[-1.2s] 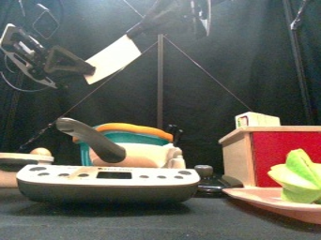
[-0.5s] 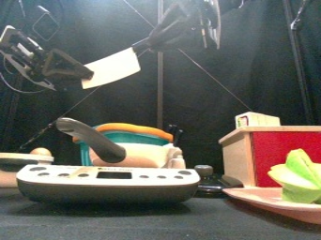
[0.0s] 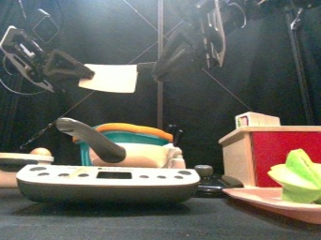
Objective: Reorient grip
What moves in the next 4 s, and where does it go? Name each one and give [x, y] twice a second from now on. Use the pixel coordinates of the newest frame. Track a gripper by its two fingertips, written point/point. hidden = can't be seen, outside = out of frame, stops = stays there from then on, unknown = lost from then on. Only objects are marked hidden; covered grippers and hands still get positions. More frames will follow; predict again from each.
toy cleaver with black handle: [118, 76] [115, 78] [114, 77] [112, 75] [112, 75] [113, 74] [114, 72] [119, 65] [124, 72]
left gripper: [93, 75]/[92, 77] [90, 73]/[89, 75] [88, 74]/[86, 76] [86, 72]/[85, 74] [86, 72]/[85, 74] [86, 72]/[85, 74] [88, 69]/[87, 71] [93, 65]/[91, 67] [98, 69]/[96, 71]
right gripper: [153, 75]/[156, 80] [152, 82]/[155, 87] [151, 74]/[157, 85] [150, 51]/[170, 86] [166, 33]/[186, 66] [175, 35]/[189, 67] [162, 50]/[166, 81] [151, 59]/[156, 75] [158, 71]/[161, 78]

